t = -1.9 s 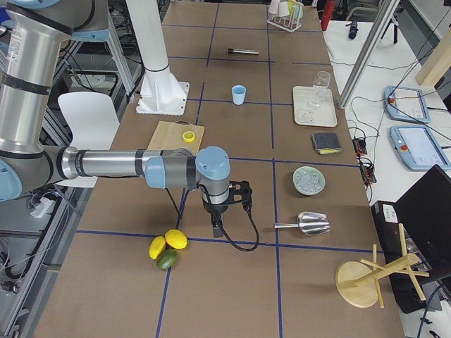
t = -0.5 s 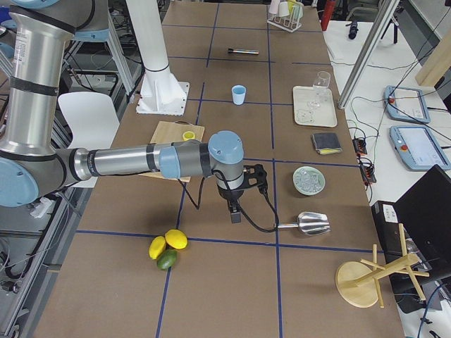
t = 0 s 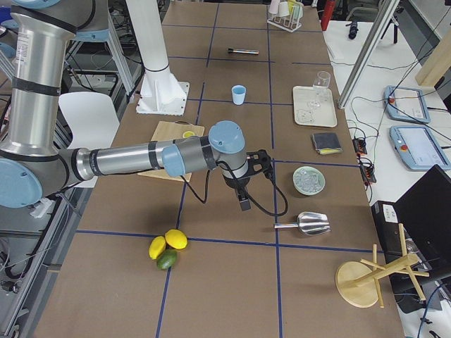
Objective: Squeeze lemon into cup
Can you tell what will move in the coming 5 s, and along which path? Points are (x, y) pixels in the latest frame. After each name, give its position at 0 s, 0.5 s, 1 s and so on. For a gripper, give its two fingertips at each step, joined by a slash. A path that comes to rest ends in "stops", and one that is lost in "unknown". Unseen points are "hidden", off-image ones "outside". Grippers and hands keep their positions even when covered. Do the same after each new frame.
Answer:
robot's right gripper: (239, 185)/(245, 208) (243, 157)/(248, 177) (227, 129)/(228, 145) (207, 123)/(207, 137) (197, 124)/(196, 137) (195, 126)/(194, 139) (192, 129)/(191, 142) (189, 132)/(189, 144) (189, 134)/(189, 144) (189, 134)/(189, 142) (190, 128)/(190, 136)

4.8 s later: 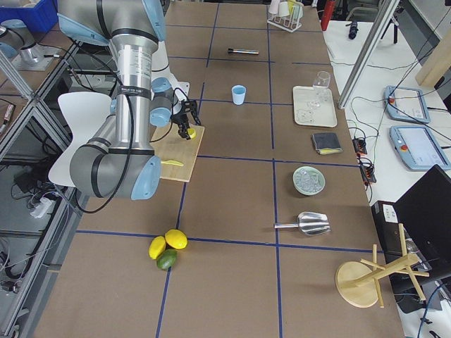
lemon slice: (190, 132) (195, 127) (201, 117) (213, 98) (224, 84) (232, 83) (240, 82) (241, 83) hidden hidden hidden
lemon slice: (190, 134) (195, 129) (198, 125) (200, 124) (201, 123) hidden hidden hidden hidden hidden (201, 123)
robot's right gripper: (190, 132)/(189, 140) (193, 126)/(193, 134) (199, 119)/(199, 126) (210, 98)/(209, 104) (222, 84)/(221, 89) (233, 82)/(232, 87) (239, 83)/(238, 88) (239, 84)/(239, 89) (239, 78)/(237, 88) (243, 77)/(243, 88) (257, 91)/(263, 104)

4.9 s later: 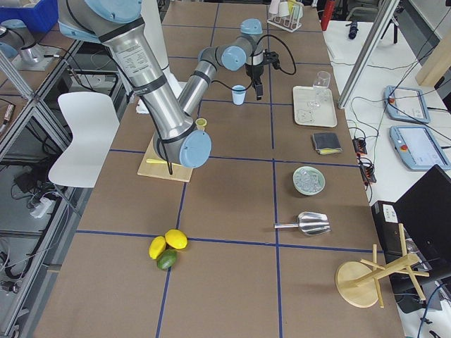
steel muddler with black tip: hidden hidden hidden (243, 51) (243, 51) (243, 51) (244, 51) (246, 51) (258, 49) (262, 52) (261, 59)
robot's left gripper: outside outside (267, 6)/(261, 11) (260, 28)/(258, 33) (251, 47)/(250, 51) (249, 53)/(248, 58) (249, 56)/(248, 59) (250, 55)/(249, 57) (262, 51)/(260, 53) (271, 49)/(268, 51) (269, 52)/(265, 52)
robot's right gripper: (254, 87)/(258, 99) (263, 122)/(270, 137) (249, 166)/(254, 185) (242, 173)/(246, 193) (241, 174)/(245, 194) (242, 174)/(246, 195) (242, 175)/(246, 195) (242, 175)/(245, 195) (241, 175)/(245, 196) (241, 177)/(244, 198) (235, 185)/(239, 207)

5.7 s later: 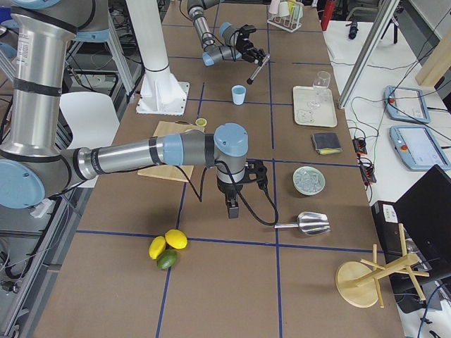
steel muddler with black tip: (259, 69) (254, 75) (249, 81) (246, 82) (249, 71) (259, 63) (262, 51) (265, 39) (261, 40) (255, 42) (252, 45)
robot's left gripper: (264, 65)/(260, 66) (258, 70)/(254, 71) (255, 75)/(251, 77) (251, 80)/(248, 82) (254, 66)/(250, 67) (265, 62)/(261, 64) (271, 57)/(267, 59) (272, 43)/(270, 46) (266, 42)/(264, 45) (261, 44)/(260, 47) (258, 47)/(258, 50)
robot's right gripper: (228, 192)/(232, 215) (227, 193)/(231, 217) (227, 194)/(231, 217) (227, 195)/(231, 218) (227, 195)/(230, 218) (226, 197)/(229, 220) (224, 199)/(227, 223) stops

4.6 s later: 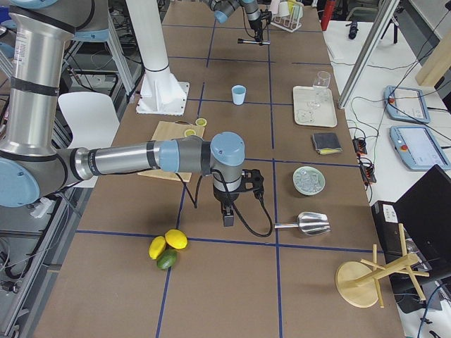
steel muddler with black tip: (254, 42) (252, 45) (249, 49) (246, 54) stops
robot's left gripper: (260, 45)/(259, 48) (258, 48)/(258, 51) (253, 54)/(253, 57) (252, 54)/(252, 59) (253, 46)/(251, 55) (263, 18)/(257, 26) outside outside outside/(243, 1) outside outside

